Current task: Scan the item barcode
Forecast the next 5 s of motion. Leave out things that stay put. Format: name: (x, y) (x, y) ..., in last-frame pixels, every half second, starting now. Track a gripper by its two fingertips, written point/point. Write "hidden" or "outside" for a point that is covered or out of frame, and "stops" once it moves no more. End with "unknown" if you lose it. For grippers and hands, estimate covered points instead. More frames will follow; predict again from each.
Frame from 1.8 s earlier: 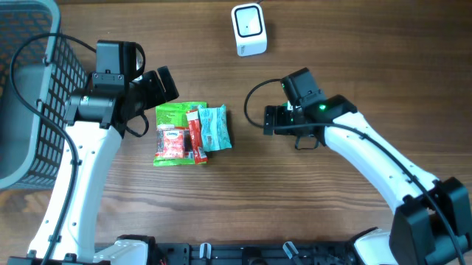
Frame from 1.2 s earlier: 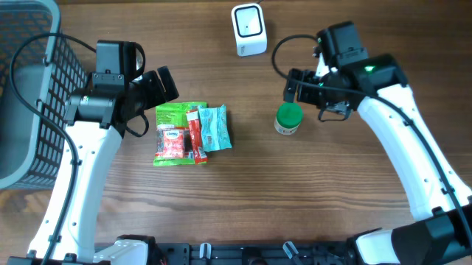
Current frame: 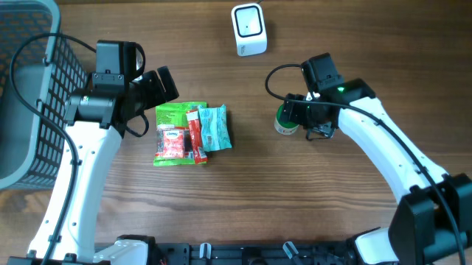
robot's right gripper: (283, 116)/(312, 125) (298, 66)/(327, 71) (311, 77)/(352, 84) (267, 100)/(303, 109) (284, 97)/(317, 111) (276, 108)/(308, 120) (269, 116)/(300, 125) (274, 115)/(300, 120) (276, 119)/(301, 115) (273, 120)/(304, 114) (271, 117)/(302, 112)

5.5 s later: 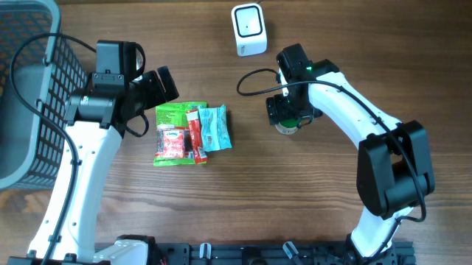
robot's right gripper: (273, 119)/(302, 114) (275, 125)/(302, 123) (280, 124)/(301, 118) (276, 125)/(303, 121) (278, 123)/(308, 116) (277, 115)/(311, 116) (278, 119)/(302, 125) (277, 123)/(309, 117) (278, 117)/(311, 117) (282, 114)/(307, 117) (281, 112)/(306, 116)

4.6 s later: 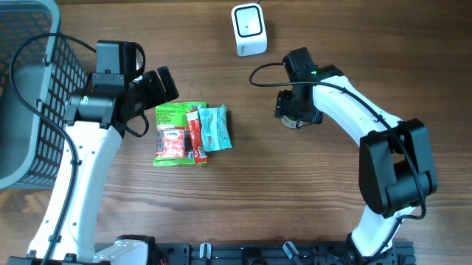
small jar with green lid: (295, 112) (295, 112) (296, 112) (298, 108) (301, 72) hidden hidden hidden hidden hidden hidden
robot's right gripper: (281, 112)/(306, 117) (281, 112)/(306, 116) (283, 116)/(304, 120) (284, 115)/(307, 117) (288, 90)/(313, 90) (289, 5)/(320, 3) outside outside outside outside (235, 1)/outside

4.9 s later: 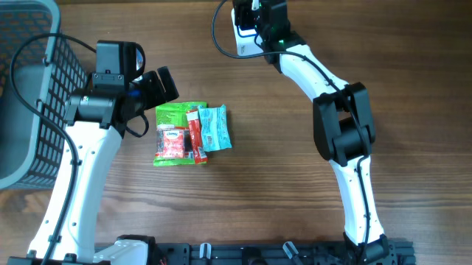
small jar with green lid: hidden hidden (245, 4) (245, 4) hidden hidden (378, 93) (382, 112) stops
robot's right gripper: (235, 1)/outside outside (236, 5)/(256, 3) (235, 4)/(256, 1) outside (336, 52)/(361, 56) (365, 100)/(387, 110) (362, 115)/(393, 130) (348, 68)/(377, 83) (245, 100)/(274, 100) (210, 131)/(232, 126)

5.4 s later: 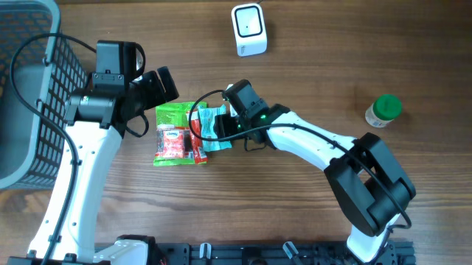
teal packet: (215, 128) (215, 128) (217, 129) (218, 130) (218, 130) (250, 132) (270, 133) stops
robot's left gripper: (134, 96)/(171, 83) (134, 96)/(171, 83) (134, 96)/(171, 83) (134, 96)/(171, 83) (134, 96)/(171, 83) (134, 96)/(171, 83) (134, 96)/(171, 83) (134, 96)/(171, 83) (134, 96)/(171, 83) (134, 96)/(171, 83) (144, 92)/(173, 81)
robot's right gripper: (215, 129)/(234, 126) (214, 123)/(229, 121) (240, 131)/(240, 131) (240, 114)/(264, 111) (216, 117)/(233, 113) (245, 122)/(248, 122) (270, 132)/(291, 131) (271, 132)/(271, 132) (262, 152)/(262, 152) (252, 125)/(267, 122) (279, 109)/(302, 108)

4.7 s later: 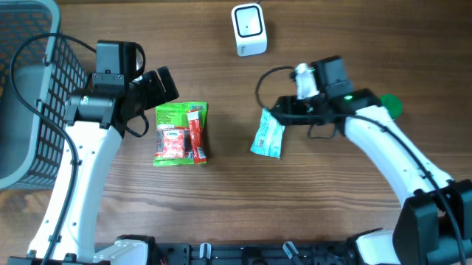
robot's left gripper: (134, 96)/(171, 83) (177, 96)/(177, 96) (240, 132)/(240, 132) (256, 138)/(256, 138) (256, 141)/(256, 141) (257, 142)/(257, 142) (255, 137)/(255, 137) (266, 149)/(266, 149) (264, 149)/(264, 149) (183, 96)/(186, 95) (156, 107)/(189, 93)
robot's right gripper: (272, 112)/(292, 112) (277, 112)/(302, 111) (270, 120)/(293, 120) (269, 122)/(290, 124) (269, 125)/(284, 127) (275, 124)/(276, 124) (274, 125)/(275, 125) (274, 124)/(275, 124) (274, 125)/(275, 125) (274, 125)/(275, 125) (279, 111)/(280, 111)

